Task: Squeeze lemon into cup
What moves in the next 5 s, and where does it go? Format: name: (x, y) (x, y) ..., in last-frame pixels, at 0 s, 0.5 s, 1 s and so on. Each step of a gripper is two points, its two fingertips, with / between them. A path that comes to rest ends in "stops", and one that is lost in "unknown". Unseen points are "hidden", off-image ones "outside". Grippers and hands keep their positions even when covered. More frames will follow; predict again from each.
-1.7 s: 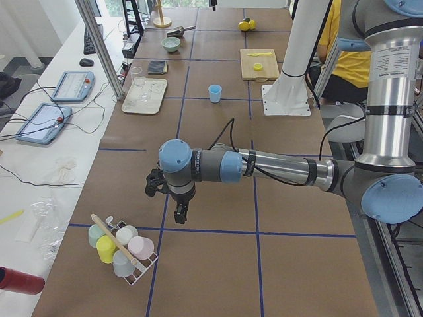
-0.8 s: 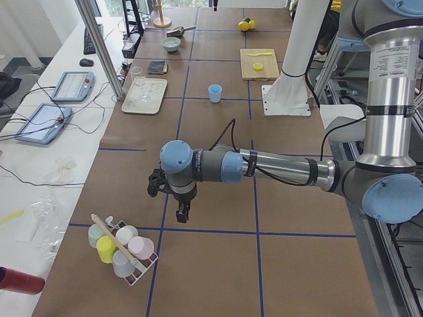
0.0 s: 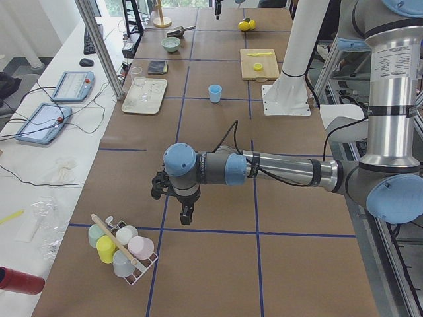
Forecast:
robot's left gripper: (189, 220)/(194, 197) (185, 217)/(191, 194) (178, 217)/(186, 194) (178, 213)/(186, 191) (178, 211)/(187, 189) (178, 211)/(187, 189) (178, 211)/(187, 189) (179, 212)/(187, 190) (179, 212)/(188, 190) stops
robot's right gripper: (218, 24)/(217, 20) (226, 42)/(226, 37) (245, 56)/(246, 51) (259, 63)/(258, 56) (259, 70)/(257, 63) (258, 71)/(257, 63) (257, 71)/(257, 64) (255, 70)/(255, 64) (255, 68)/(254, 63) (254, 67)/(254, 62) (253, 66)/(252, 61)

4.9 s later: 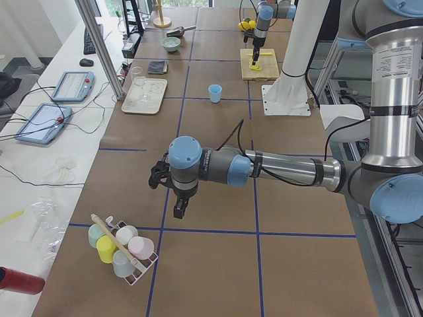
yellow lemon half: (254, 65) (246, 67) (238, 70) (230, 72) (226, 76) (221, 81) (217, 85) (217, 85) (216, 85) hidden hidden
robot's right gripper: (253, 66)/(253, 61) (250, 65)/(250, 61) (244, 70)/(245, 66) (225, 78)/(228, 73) (212, 88)/(215, 83) (212, 92)/(215, 87) (215, 89)/(218, 84) (214, 88)/(217, 83) (213, 89)/(216, 84) (212, 90)/(216, 83) (214, 76)/(219, 69)

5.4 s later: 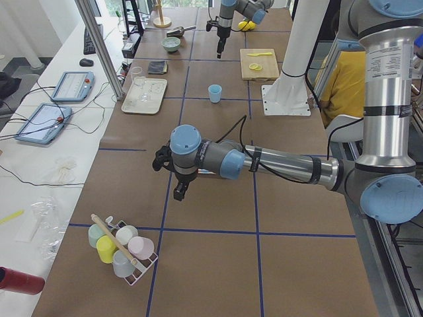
metal muddler with black tip: (206, 172) (206, 172) (206, 172) (205, 170) (203, 168) (202, 160) (202, 124) (204, 89) (206, 66) (203, 59) (202, 59)
robot's left gripper: (182, 197)/(191, 177) (190, 181)/(198, 164) (193, 177)/(197, 163) (196, 176)/(199, 164) (199, 174)/(200, 168) (194, 166)/(196, 162) (192, 131)/(194, 127) (197, 88)/(198, 83) (199, 62)/(201, 58) (196, 50)/(199, 46) (197, 60)/(199, 57)
robot's right gripper: (219, 60)/(221, 53) (221, 46)/(221, 38) (222, 44)/(222, 37) (222, 44)/(222, 37) (222, 44)/(223, 37) (223, 44)/(223, 37) (222, 44)/(223, 36) stops

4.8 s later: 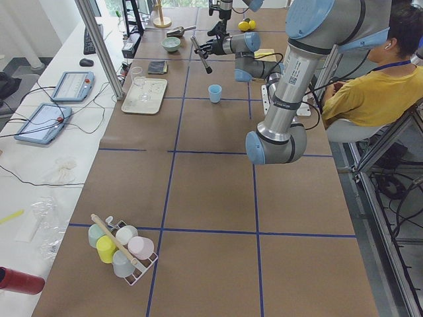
metal muddler with black tip: (201, 55) (204, 64) (208, 73) (210, 78) (211, 81) (213, 81) (214, 79) (214, 69) (208, 64) (198, 83) (197, 120)
robot's left gripper: (195, 53)/(198, 50) (199, 70)/(202, 67) (203, 72)/(205, 69) (205, 76)/(207, 72) (207, 80)/(209, 76) (208, 79)/(210, 76) (209, 78)/(211, 75) (211, 66)/(213, 63) (204, 55)/(207, 52) (188, 76)/(191, 74) (171, 118)/(175, 114)

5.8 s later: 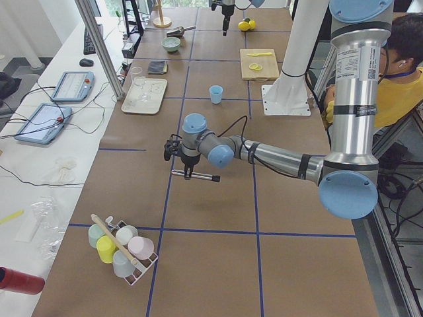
metal muddler with black tip: (196, 176) (197, 173) (199, 170) (202, 169) (206, 168) (206, 169) (206, 171) (206, 172) (206, 172) hidden hidden
robot's left gripper: (187, 179)/(188, 174) (182, 177)/(182, 172) (191, 173)/(192, 168) (196, 172)/(197, 168) (199, 173)/(199, 169) (199, 175)/(200, 170) (198, 176)/(199, 168) (196, 172)/(199, 158) (180, 176)/(188, 160) (174, 205)/(184, 185) (176, 214)/(186, 193)
robot's right gripper: (224, 37)/(226, 31) (224, 37)/(226, 31) (224, 37)/(226, 31) (224, 37)/(226, 31) (224, 37)/(226, 31) (224, 37)/(226, 31) (225, 37)/(226, 31) (225, 37)/(226, 31) (218, 29)/(218, 23) (214, 10)/(213, 4) (218, 5)/outside

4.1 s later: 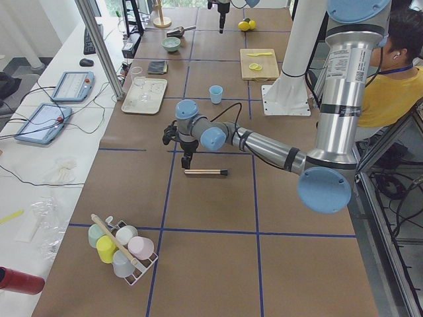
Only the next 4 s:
robot's left gripper: (177, 181)/(186, 164) (174, 208)/(184, 188) (176, 215)/(186, 193) (180, 220)/(189, 197) (190, 226)/(197, 203) (192, 229)/(199, 206) (195, 233)/(201, 210) (202, 236)/(206, 212) (203, 237)/(207, 213)
robot's right gripper: (216, 26)/(217, 20) (214, 8)/(213, 2) (219, 5)/outside (220, 5)/(218, 0) (221, 6)/(219, 1) stops

